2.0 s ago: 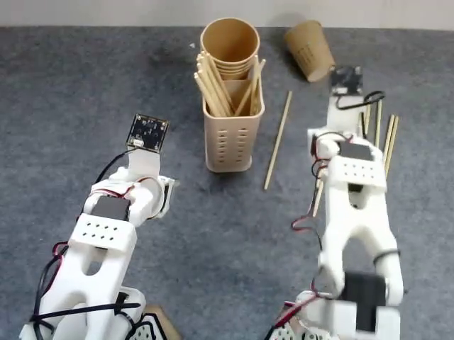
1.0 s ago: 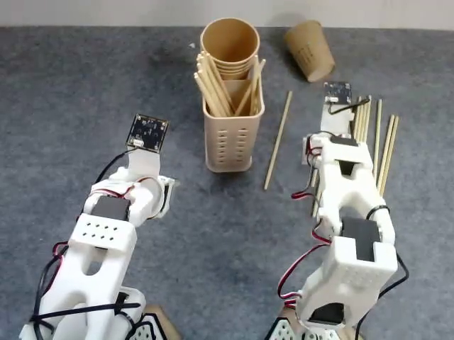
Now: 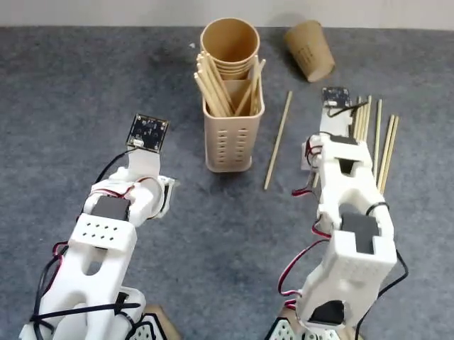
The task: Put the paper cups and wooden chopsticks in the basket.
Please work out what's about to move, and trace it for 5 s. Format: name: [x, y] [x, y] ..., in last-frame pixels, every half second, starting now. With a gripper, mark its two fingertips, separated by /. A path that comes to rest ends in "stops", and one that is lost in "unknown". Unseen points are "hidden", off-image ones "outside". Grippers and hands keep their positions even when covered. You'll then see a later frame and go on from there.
brown paper cup: [310, 50] [310, 50] [310, 50] [309, 50] [309, 50] [309, 50] [309, 50] [314, 55] [319, 61] [325, 67] [325, 67]
wooden chopstick: [329, 163] [325, 161] hidden [328, 161] [328, 161] hidden [329, 154] [308, 119] [282, 76] [255, 32] [250, 14]
wooden chopstick: [326, 139] [323, 133] hidden hidden [326, 133] hidden [326, 131] [305, 103] [278, 67] [252, 32] [246, 14]
right gripper: [324, 169]/[331, 169] [327, 135]/[333, 135] [294, 27]/[301, 27] [321, 139]/[340, 141] [328, 164]/[346, 166] [321, 164]/[339, 166] [324, 154]/[333, 155] [302, 127]/[311, 127] [273, 96]/[283, 96] [243, 66]/[255, 65] [242, 23]/[255, 22]

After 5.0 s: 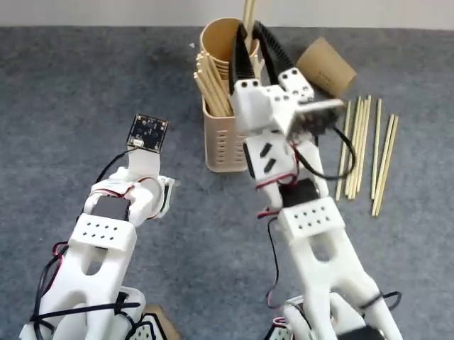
wooden chopstick: [250, 14] [249, 74] [247, 99] stops
wooden chopstick: [246, 14] [251, 75] [253, 100] stops
wooden chopstick: [387, 166] [387, 166] hidden hidden hidden [387, 159] [401, 124] [414, 88] hidden [378, 198] [378, 200]
wooden chopstick: [383, 165] [383, 165] hidden hidden hidden [386, 158] [399, 123] [412, 87] hidden [245, 18] [242, 60]
wooden chopstick: [377, 149] [377, 149] hidden hidden hidden [378, 147] [385, 136] [392, 126] [362, 138] [350, 139] [348, 139]
right gripper: [242, 23]/[255, 22] [239, 37]/[266, 30] [295, 59]/[317, 57] [343, 98]/[358, 101] [359, 144]/[374, 148] [374, 174]/[389, 178] [386, 137]/[398, 141] [398, 101]/[408, 104] [357, 19]/[367, 19] [260, 28]/[269, 27] [243, 63]/[260, 61]

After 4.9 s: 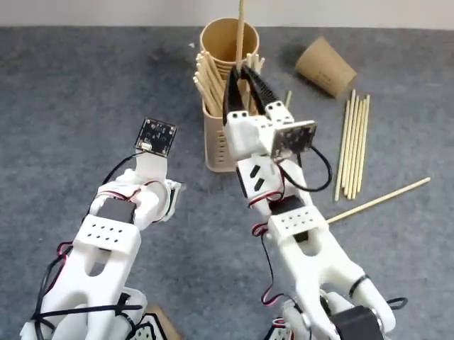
wooden chopstick: [378, 200] [378, 200] [378, 200] [378, 200] [378, 199] [373, 187] [369, 177] [374, 181] stops
wooden chopstick: [240, 44] [251, 124] [250, 126] [250, 126] [250, 126] [250, 126] [250, 126] [250, 126] [250, 126] [250, 126] hidden
wooden chopstick: [364, 144] [364, 144] [364, 144] [364, 144] [364, 144] hidden hidden [363, 143] [354, 116] hidden [262, 34]
wooden chopstick: [360, 149] [360, 149] [360, 149] [360, 149] [360, 149] hidden hidden [359, 148] [351, 118] hidden [259, 35]
right gripper: [235, 66]/[244, 65] [278, 51]/[326, 45] [379, 159]/[404, 169] [378, 182]/[398, 191] [378, 198]/[393, 208] [368, 178]/[383, 185] [356, 160]/[373, 163] [356, 158]/[369, 161] [348, 114]/[358, 116] [302, 0]/[314, 0] [250, 59]/[262, 59]

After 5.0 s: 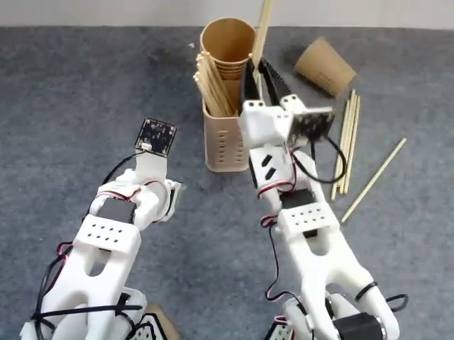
brown paper cup: [325, 67] [325, 67] [325, 67] [325, 67] [325, 67] [325, 67] [326, 63] [328, 59] [329, 54] stops
wooden chopstick: [247, 101] [236, 101] stops
wooden chopstick: [346, 139] [346, 139] [346, 139] [346, 139] [348, 139] [349, 139] [324, 108] [293, 70] [261, 32] [256, 59] [251, 85]
wooden chopstick: [262, 34] [253, 92] [253, 93] [253, 95] [253, 95] [253, 95] hidden hidden hidden hidden hidden
wooden chopstick: [259, 35] [250, 99] [251, 100] [251, 101] [251, 101] [251, 101] hidden hidden hidden hidden hidden
wooden chopstick: [352, 144] [352, 144] [352, 144] [352, 144] [353, 144] [354, 144] [326, 116] [291, 80] [257, 44] [264, 107] [270, 171]
wooden chopstick: [349, 144] [349, 144] [349, 144] [349, 144] [350, 144] [351, 144] [350, 152] [347, 161] [345, 170] [341, 178] [336, 186]
right gripper: [250, 59]/[262, 59] [270, 32]/[303, 34] [311, 85]/[339, 88] [352, 138]/[374, 143] [354, 152]/[373, 157] [346, 156]/[362, 160] [318, 126]/[332, 129] [286, 88]/[298, 89] [253, 50]/[263, 49] [276, 69]/[293, 70] [299, 88]/[324, 90]

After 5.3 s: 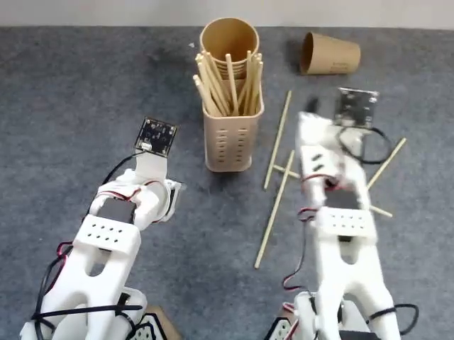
wooden chopstick: [374, 181] [374, 181] [374, 181] [374, 181] [374, 181] [373, 181] [372, 181] [369, 179] hidden hidden [336, 42]
wooden chopstick: hidden hidden hidden hidden hidden [340, 150] hidden hidden hidden hidden [333, 42]
right gripper: [313, 99]/[342, 103] [317, 132]/[341, 133] [322, 164]/[340, 163] [325, 177]/[341, 176] [328, 177]/[345, 179] [333, 177]/[351, 180] [342, 177]/[360, 181] [353, 177]/[369, 180] [364, 177]/[375, 181] [372, 177]/[379, 180] [332, 42]/[340, 44]

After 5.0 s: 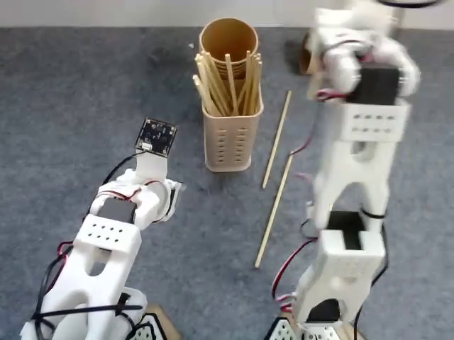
wooden chopstick: [336, 42] hidden hidden [234, 46] [236, 46] [243, 47] [243, 50] [244, 51] [253, 57] [261, 63] [266, 67]
wooden chopstick: [333, 42] hidden hidden [234, 44] [234, 46] [248, 48] [248, 48] [250, 50] [257, 56] [264, 63] [268, 67]
left gripper: [152, 208]/[161, 210] [152, 208]/[161, 210] [152, 208]/[161, 210] [152, 208]/[161, 210] [152, 208]/[161, 210] [151, 207]/[159, 209] [137, 194]/[145, 195] [116, 156]/[125, 157] [157, 151]/[166, 154] [199, 146]/[207, 150] [223, 143]/[232, 148]
right gripper: [332, 42]/[340, 44] [259, 4]/[268, 3] [247, 1]/[256, 0] [228, 18]/[238, 16] [231, 37]/[241, 35] [264, 42]/[287, 40] [382, 72]/[409, 75] [347, 178]/[366, 183] [336, 201]/[354, 204] [324, 224]/[341, 226] [318, 237]/[333, 239]

